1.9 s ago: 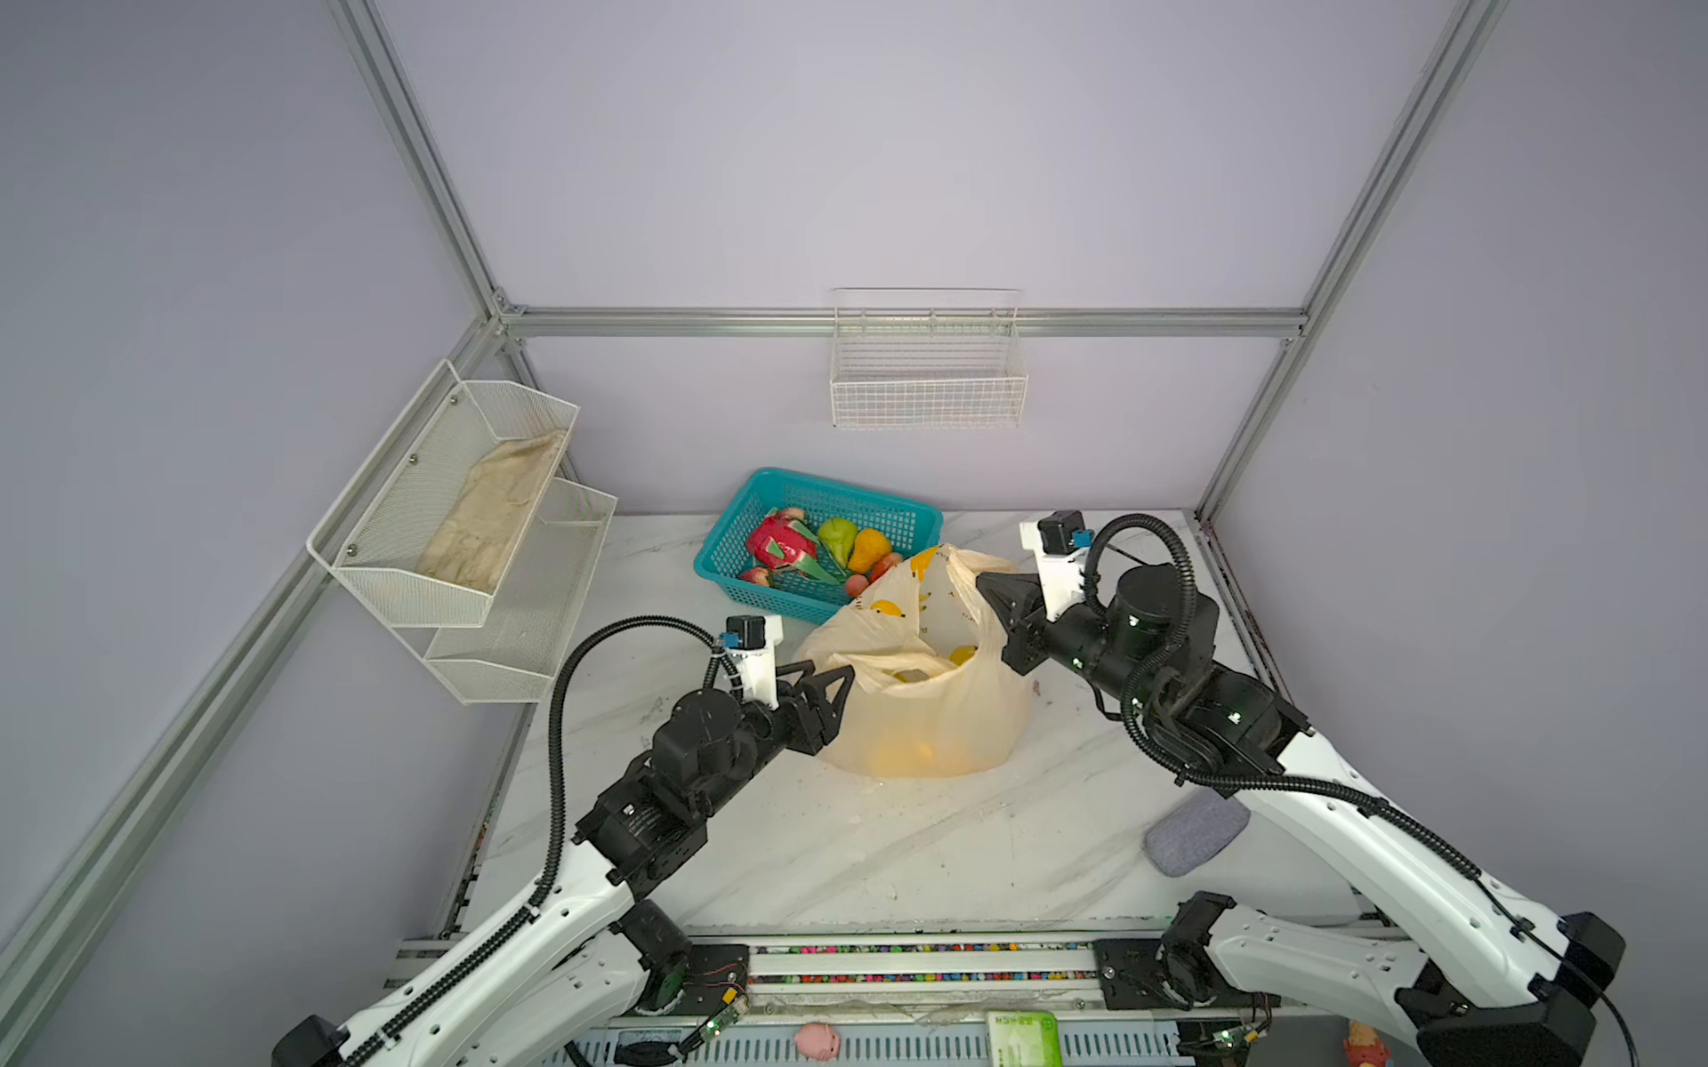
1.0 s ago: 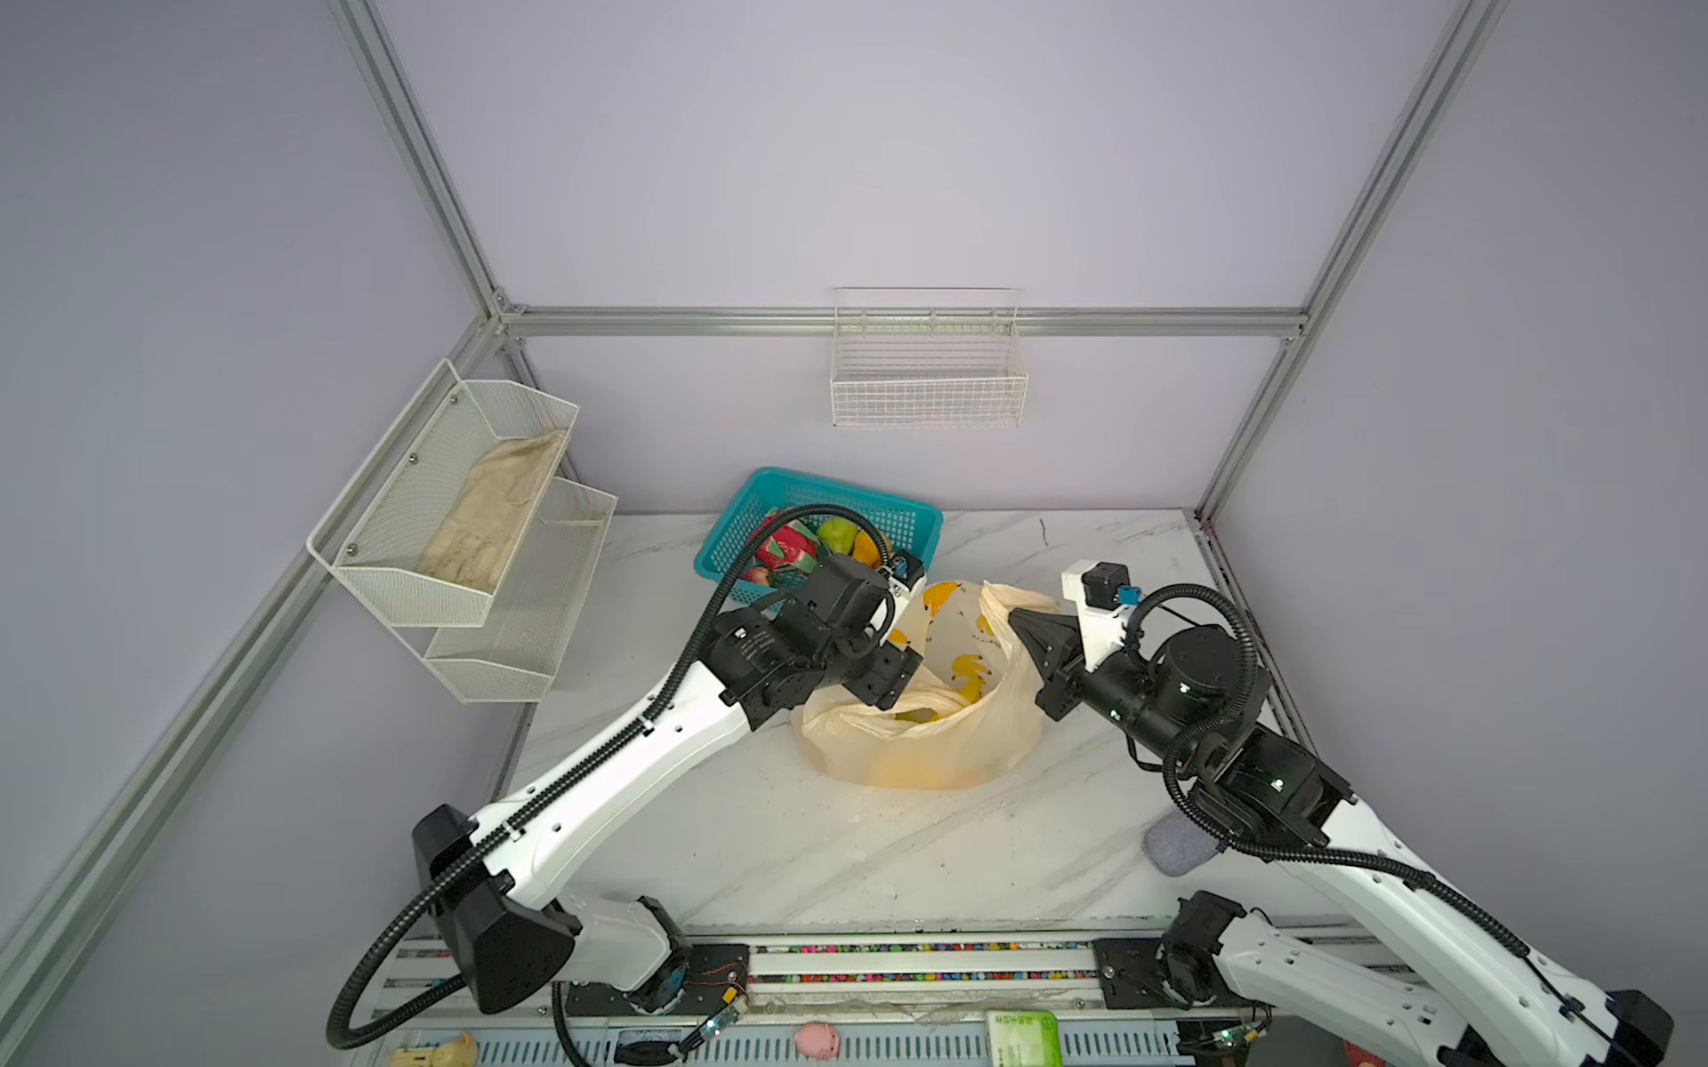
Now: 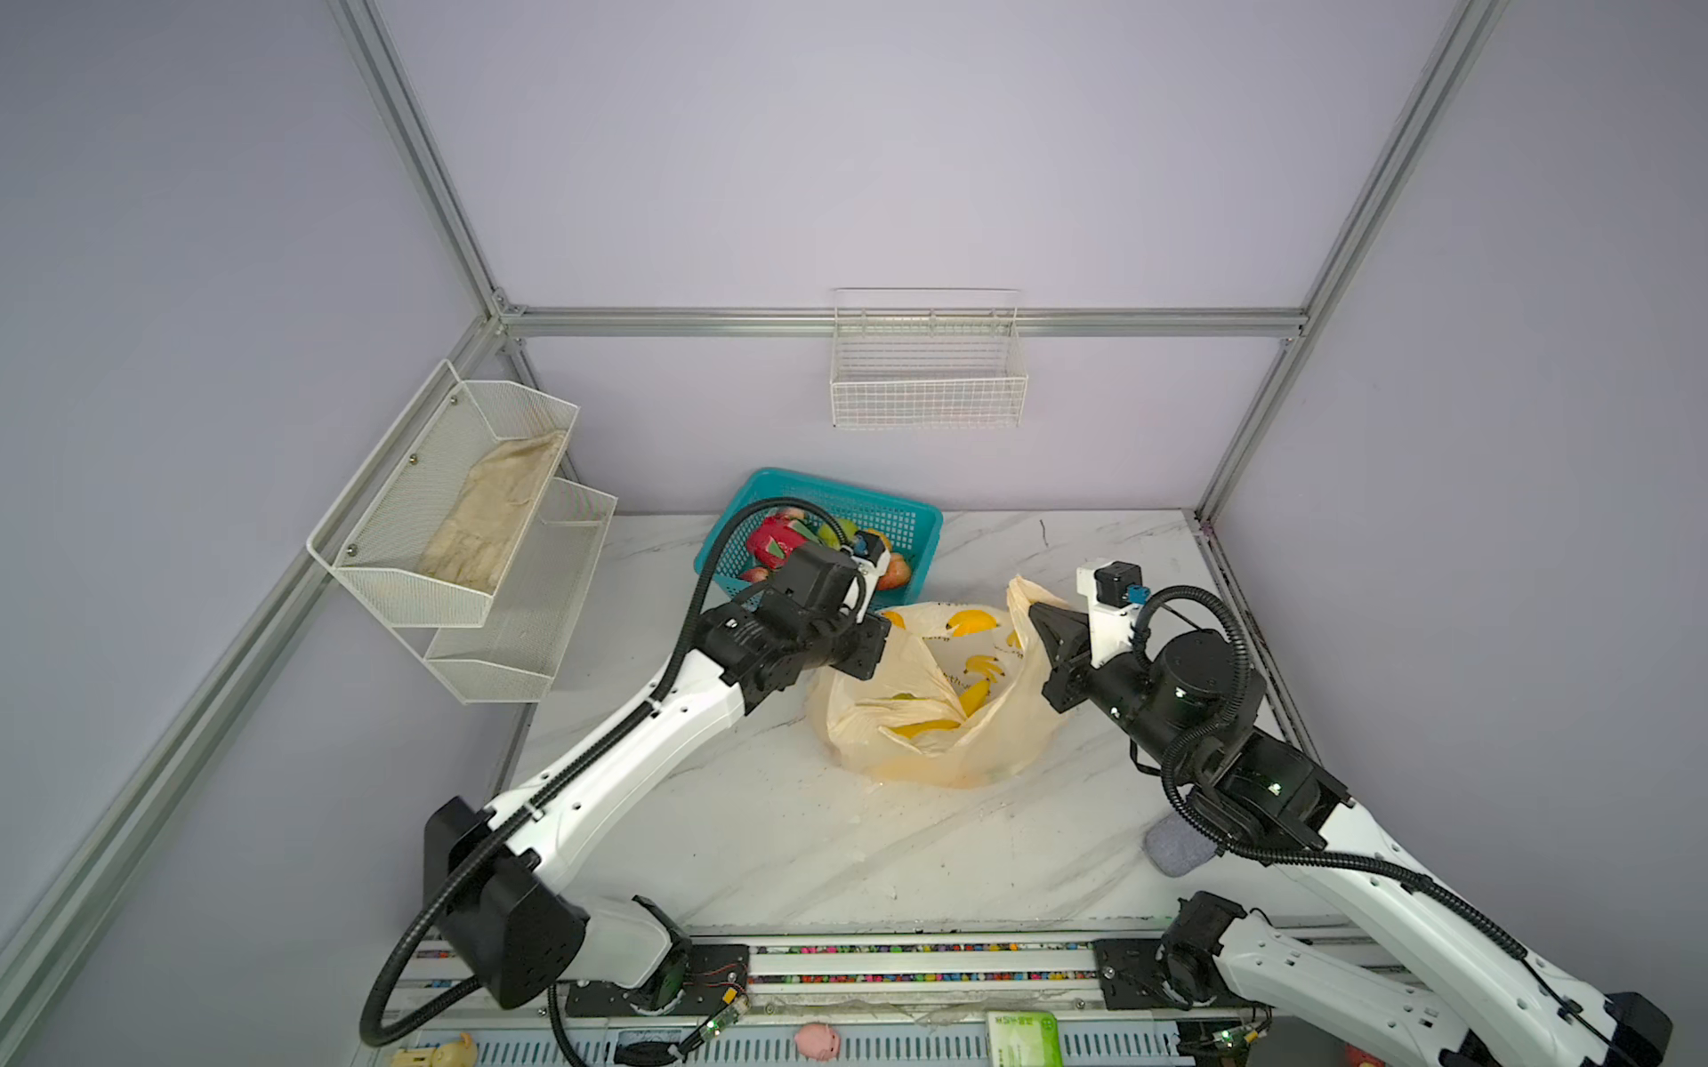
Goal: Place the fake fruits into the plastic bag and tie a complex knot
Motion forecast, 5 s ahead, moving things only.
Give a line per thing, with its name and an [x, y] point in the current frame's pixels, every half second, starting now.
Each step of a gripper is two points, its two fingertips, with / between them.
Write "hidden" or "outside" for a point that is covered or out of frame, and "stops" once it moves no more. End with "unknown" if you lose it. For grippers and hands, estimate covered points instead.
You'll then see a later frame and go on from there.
cream plastic bag with banana print: [937, 691] [939, 702] [935, 710] [928, 718] [924, 722] [923, 725] [919, 726] [922, 714] [923, 706] stops
robot's left gripper: [876, 631]/[878, 631] [883, 638]/[883, 638] [862, 629]/[863, 629] [862, 626]/[863, 625] [865, 628]/[866, 628] [868, 630]/[869, 630] [862, 626]/[863, 625] [845, 630]/[853, 628] [793, 634]/[833, 638] [861, 632]/[895, 652] [875, 625]/[876, 626]
robot's right gripper: [1034, 607]/[1035, 607] [1010, 615]/[1027, 609] [1017, 576]/[1050, 560] [884, 674]/[905, 648] [914, 716]/[946, 675] [907, 720]/[937, 676] [907, 688]/[910, 682] [906, 640]/[907, 639] [902, 619]/[902, 618] [884, 630]/[884, 629] [916, 629]/[939, 611]

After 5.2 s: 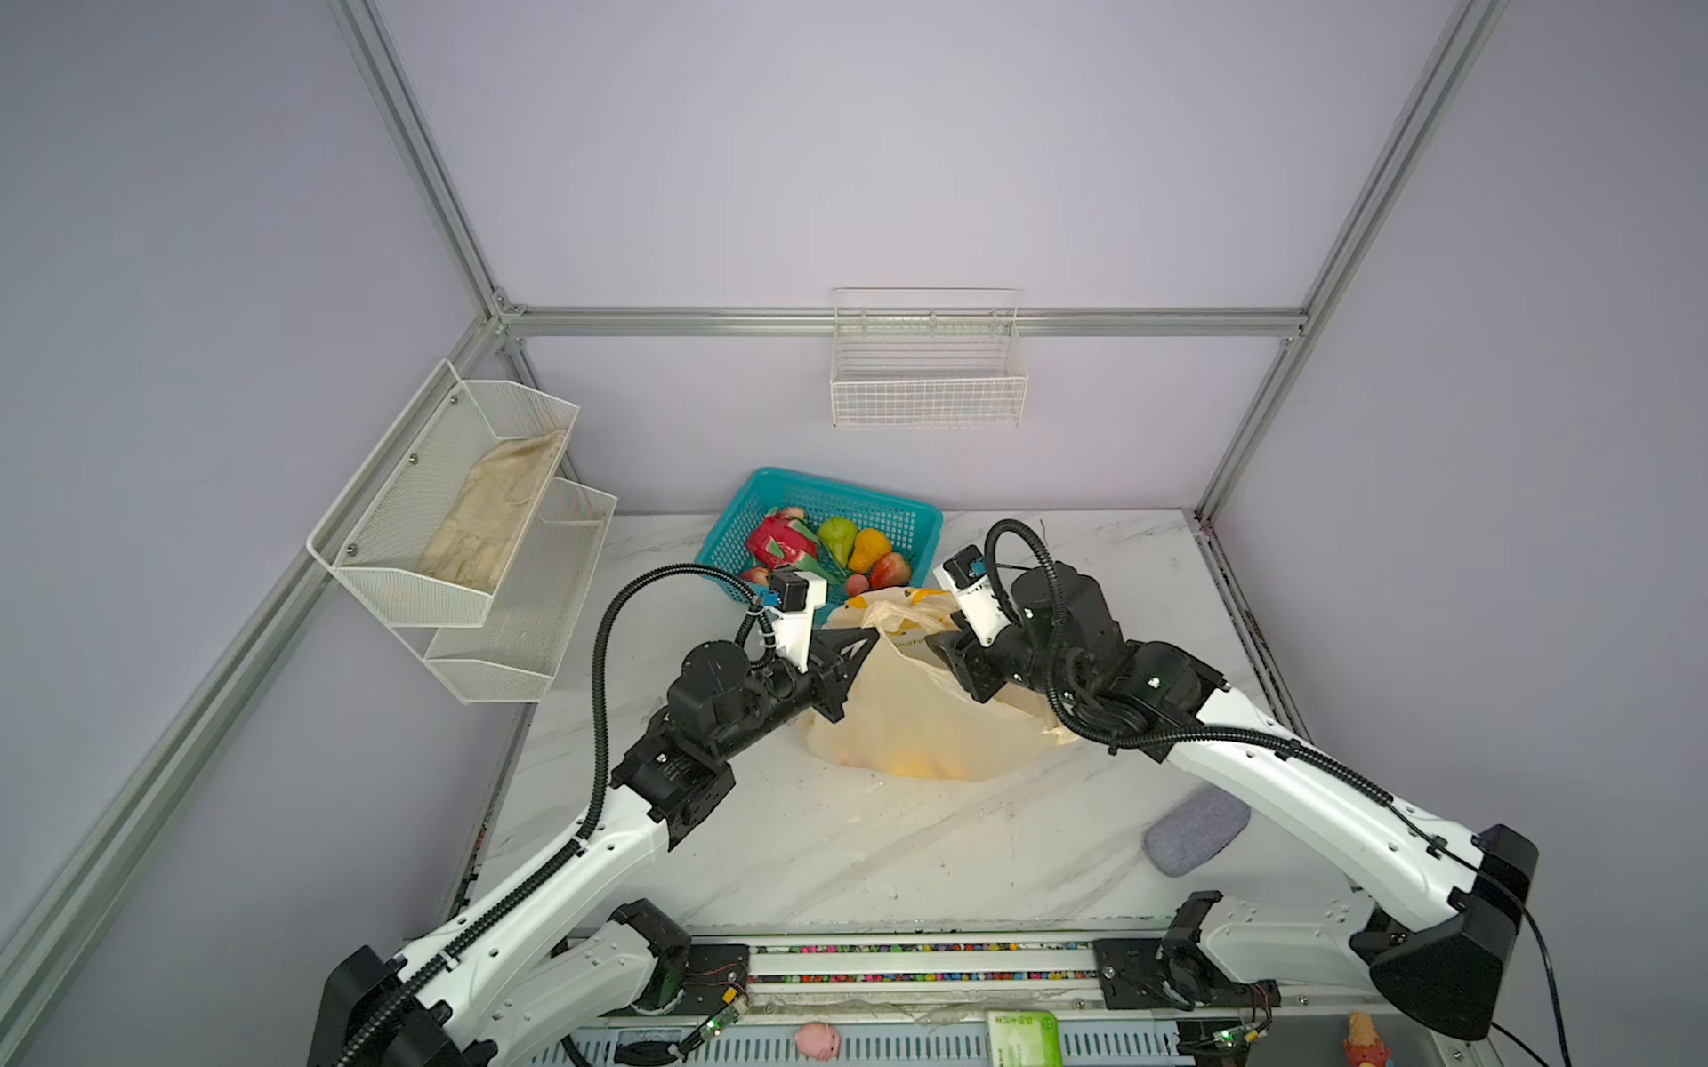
cream plastic bag with banana print: [923, 694] [932, 691] [932, 689] [927, 686] [930, 694] [940, 688] [938, 679] [910, 670] [908, 665] [916, 656] [930, 654]
robot's left gripper: [876, 631]/[877, 632] [873, 634]/[874, 635] [871, 641]/[872, 641] [844, 650]/[878, 672] [862, 582]/[909, 633] [897, 577]/[932, 625] [893, 578]/[894, 579] [826, 558]/[827, 559] [823, 557]/[825, 558] [818, 546]/[819, 547] [834, 555]/[835, 556]
robot's right gripper: [930, 639]/[954, 618] [930, 633]/[949, 615] [939, 599]/[944, 595] [931, 574]/[932, 573] [915, 577]/[915, 576] [901, 572]/[901, 571] [903, 557]/[922, 538] [982, 575]/[1024, 540] [1002, 609]/[1029, 590] [1055, 512]/[1057, 512] [1090, 525]/[1092, 525]

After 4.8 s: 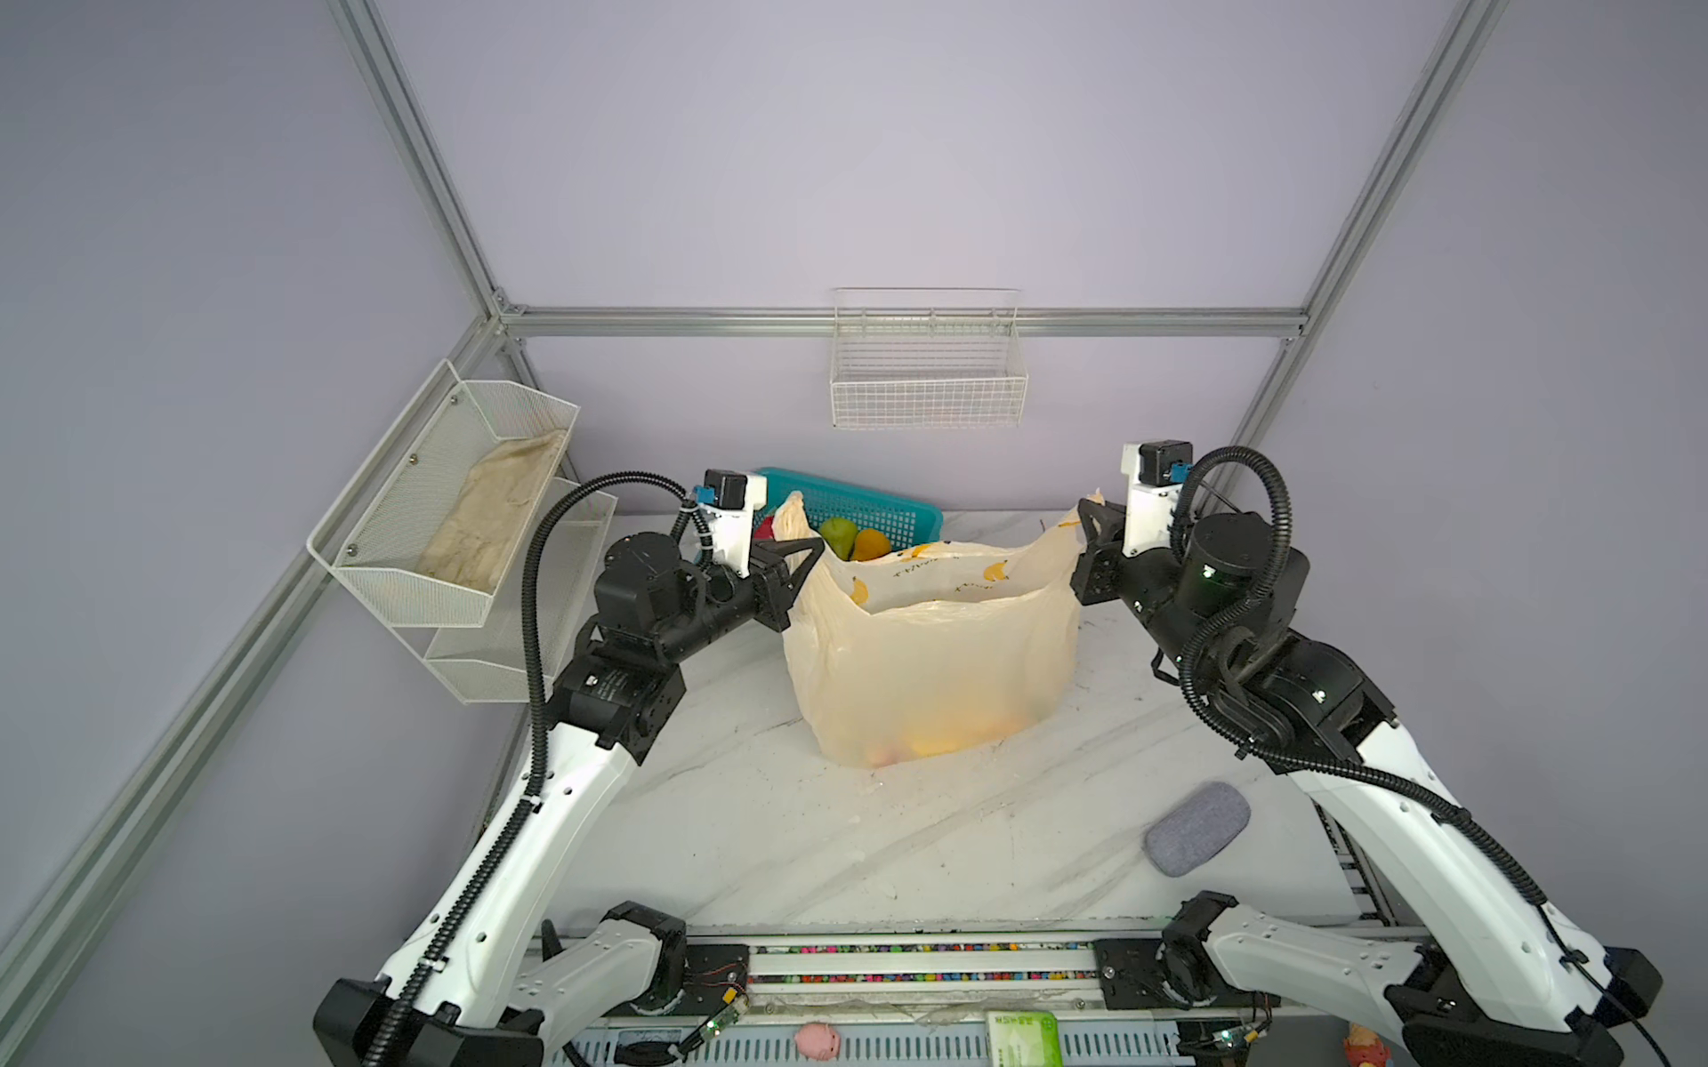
cream plastic bag with banana print: [929, 648] [931, 662] [931, 664] [931, 662] [923, 662] [905, 662] [898, 664] [887, 674] [892, 690] stops
robot's left gripper: [822, 544]/[823, 544] [854, 564]/[855, 564] [855, 562]/[856, 563] [853, 562]/[854, 563] [850, 561]/[851, 561] [851, 553]/[851, 553] [854, 551]/[855, 551] [850, 567]/[854, 567] [852, 587]/[874, 600] [869, 598]/[870, 599] [859, 585]/[859, 585]
robot's right gripper: [1083, 502]/[1085, 502] [1057, 541]/[1093, 533] [922, 546]/[980, 501] [850, 616]/[884, 549] [838, 661]/[854, 606] [814, 660]/[836, 599] [803, 647]/[826, 592] [817, 637]/[821, 632] [841, 659]/[841, 658] [850, 659]/[861, 636] [819, 644]/[853, 611]

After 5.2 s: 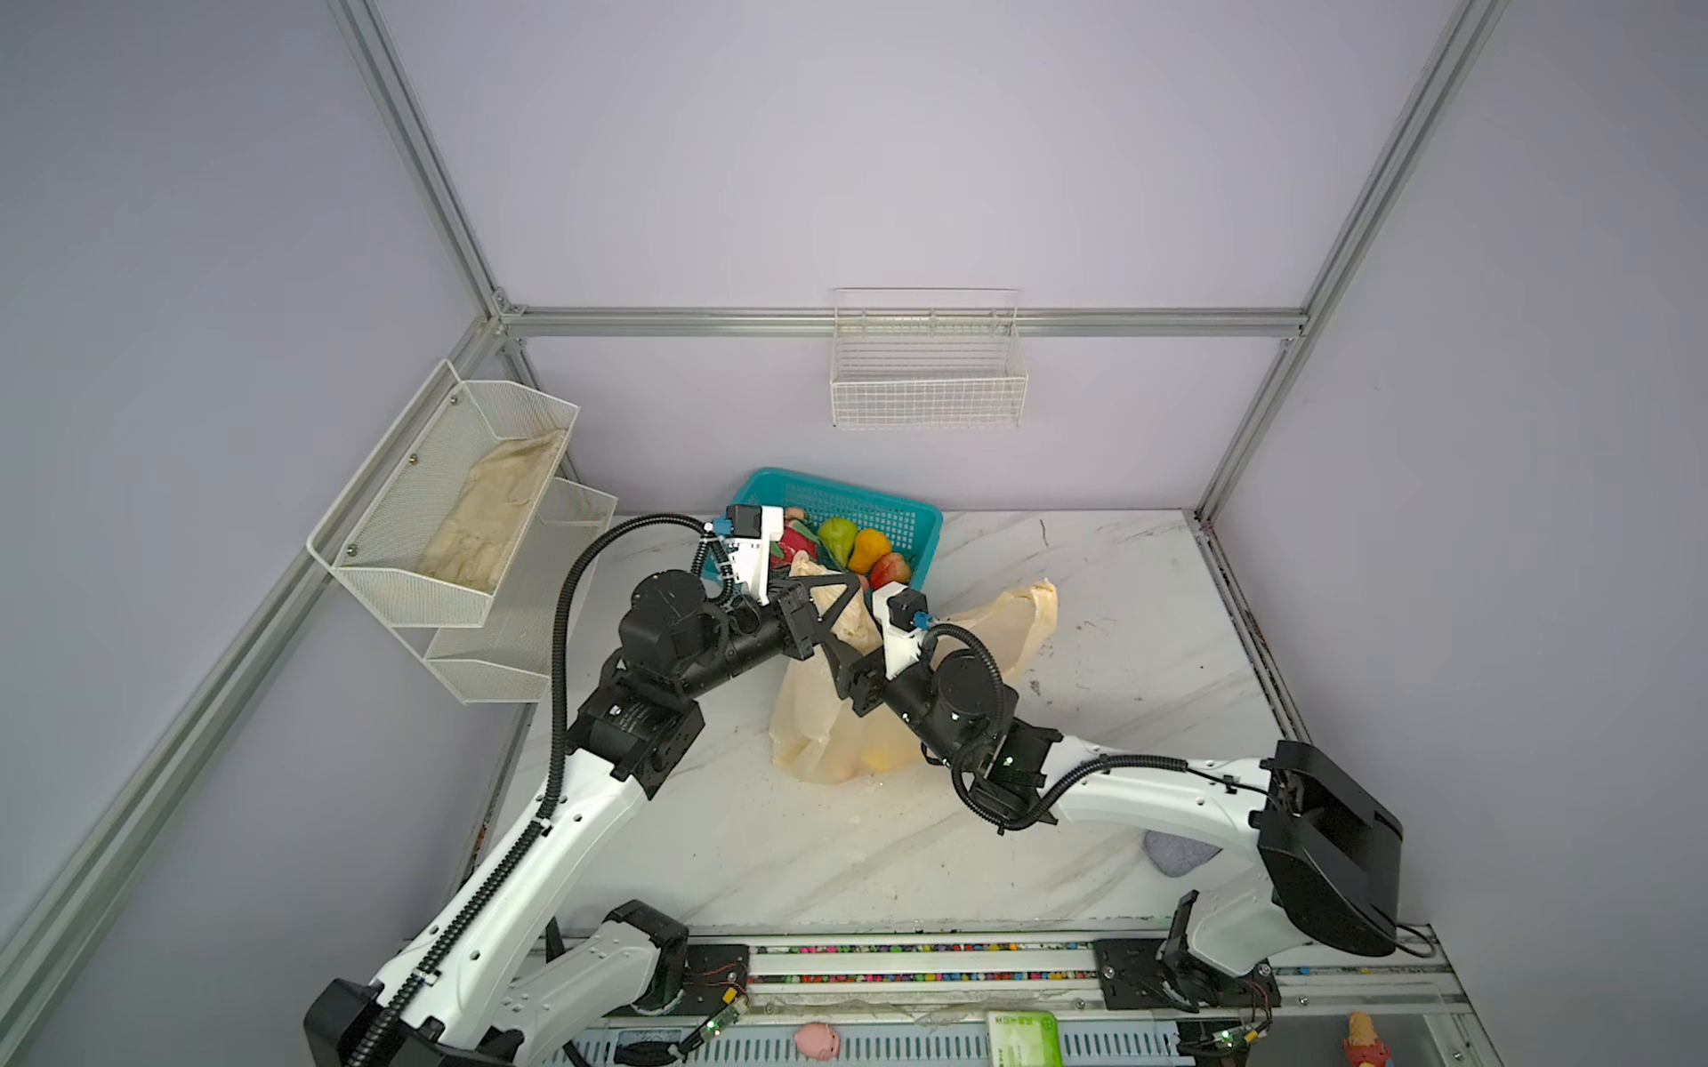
robot's right gripper: [819, 630]/[857, 607] [825, 659]/[874, 632] [822, 625]/[858, 573] [831, 660]/[836, 647] [808, 649]/[847, 613] [820, 592]/[872, 581] [851, 627]/[861, 623] [836, 646]/[861, 619] [816, 627]/[838, 580] [820, 619]/[825, 609] [846, 585]/[883, 547]

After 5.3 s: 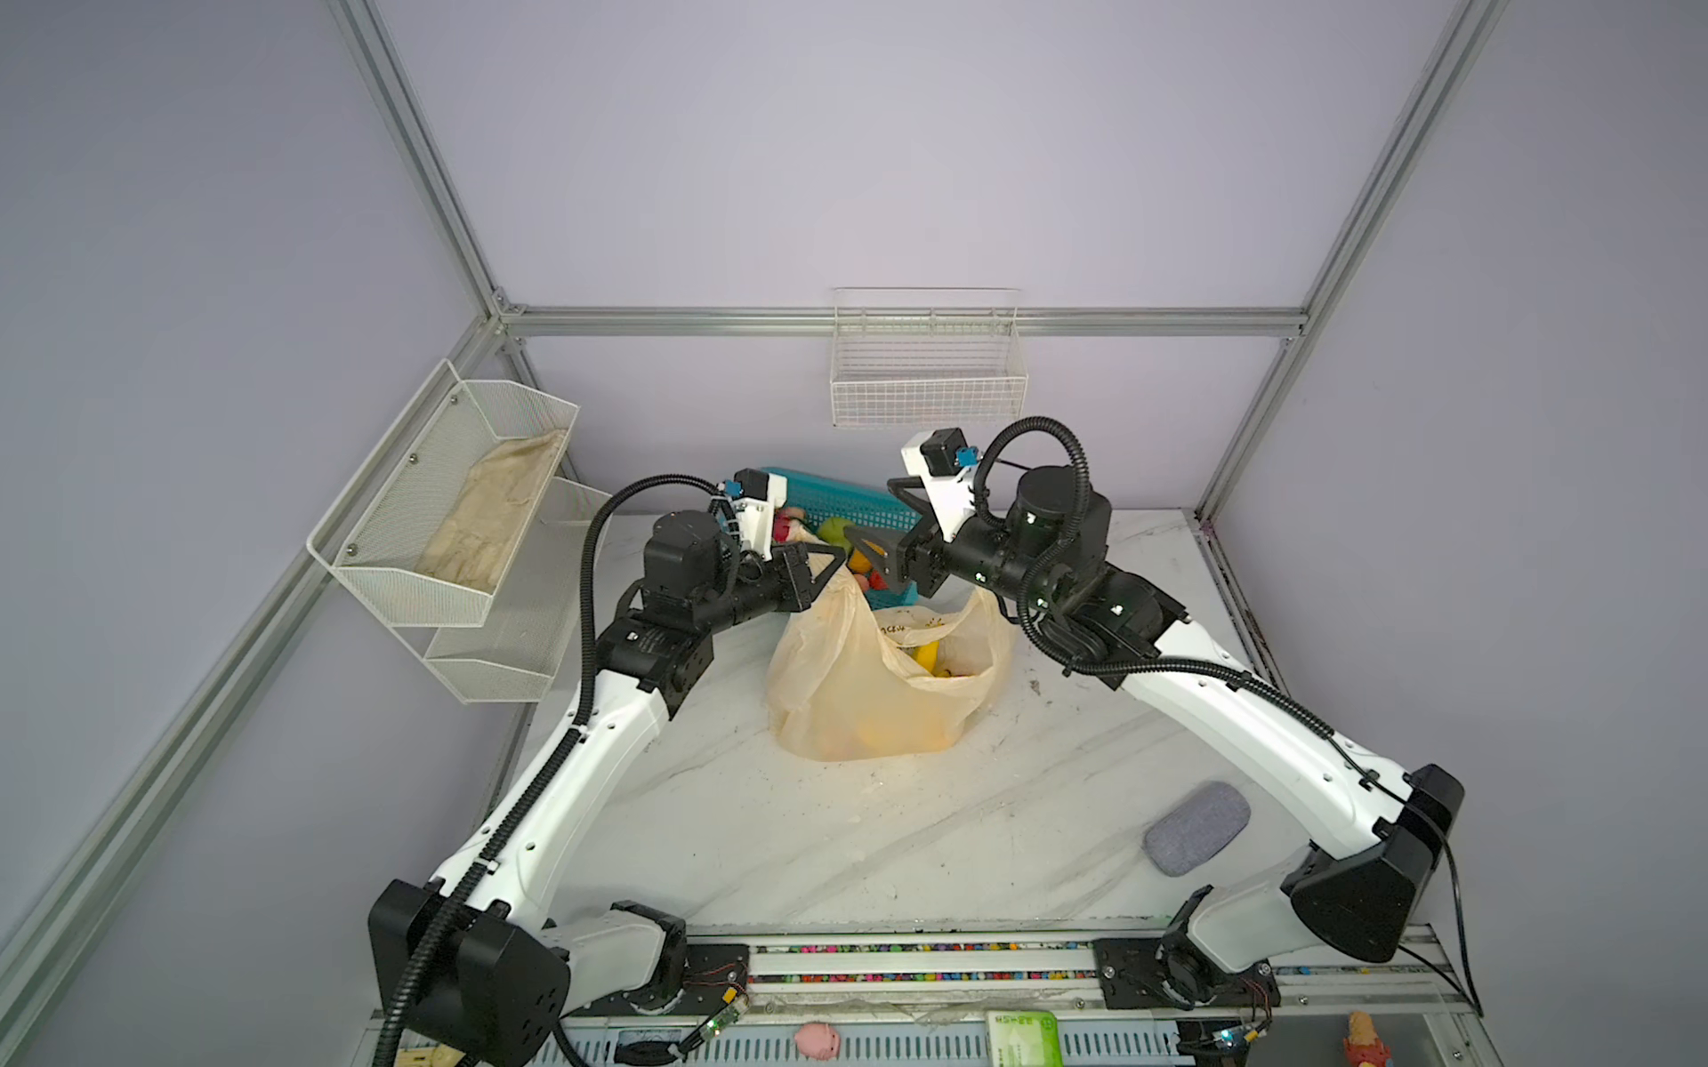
robot's left gripper: [843, 554]/[844, 554] [829, 537]/[845, 538] [817, 539]/[854, 544] [779, 524]/[829, 544] [936, 525]/[973, 563] [1006, 543]/[1040, 569] [1030, 558]/[1042, 567] [1014, 534]/[1015, 535] [999, 537]/[1000, 538] [989, 538]/[990, 538] [964, 534]/[965, 534]
robot's right gripper: [845, 533]/[885, 490] [937, 567]/[991, 515] [977, 634]/[1025, 583] [974, 597]/[1001, 569] [977, 578]/[991, 561] [982, 577]/[992, 562] [982, 577]/[992, 563] [989, 579]/[1005, 563] [974, 612]/[1001, 580] [922, 589]/[949, 563] [925, 596]/[949, 590]

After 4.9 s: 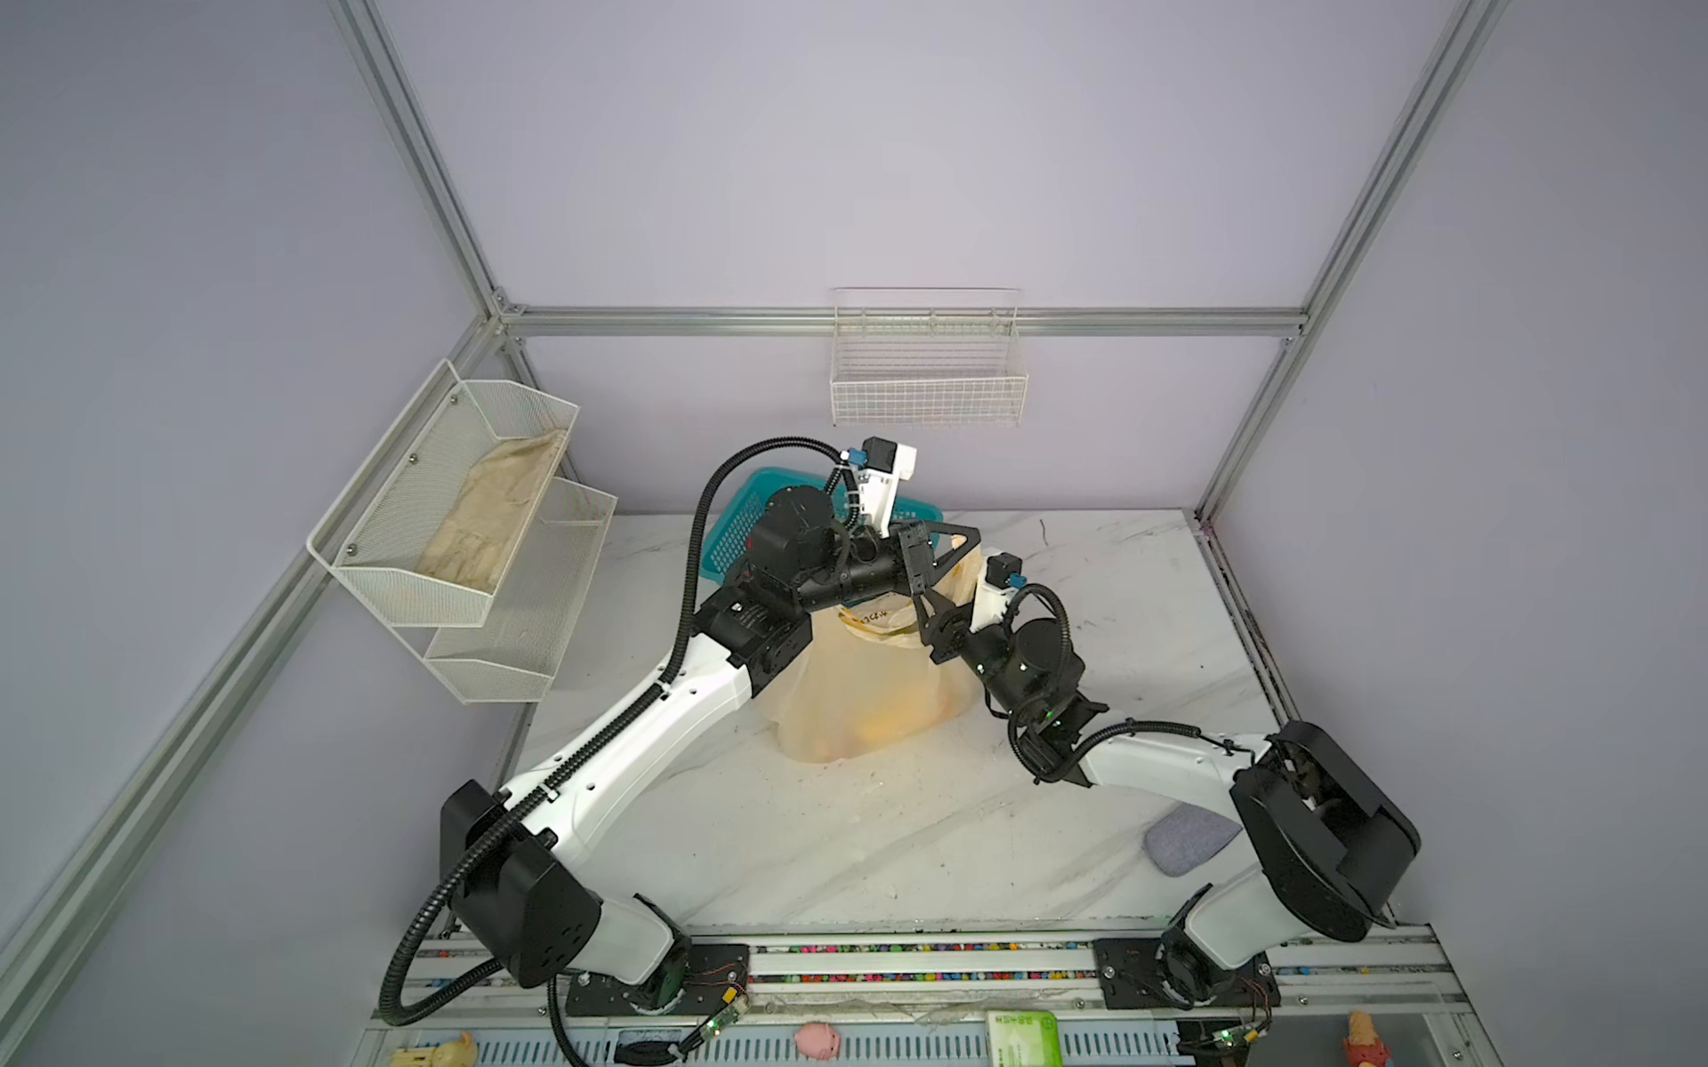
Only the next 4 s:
robot's left gripper: [979, 535]/[979, 536] [941, 521]/[942, 521] [932, 527]/[933, 527] [937, 535]/[938, 535] [940, 546]/[940, 546] [915, 531]/[924, 530] [881, 515]/[910, 535] [767, 555]/[827, 590] [795, 548]/[843, 574]
robot's right gripper: [914, 581]/[940, 573] [914, 606]/[957, 584] [949, 598]/[980, 544] [930, 591]/[935, 560] [903, 602]/[904, 588] [924, 612]/[924, 611] [934, 593]/[935, 593] stops

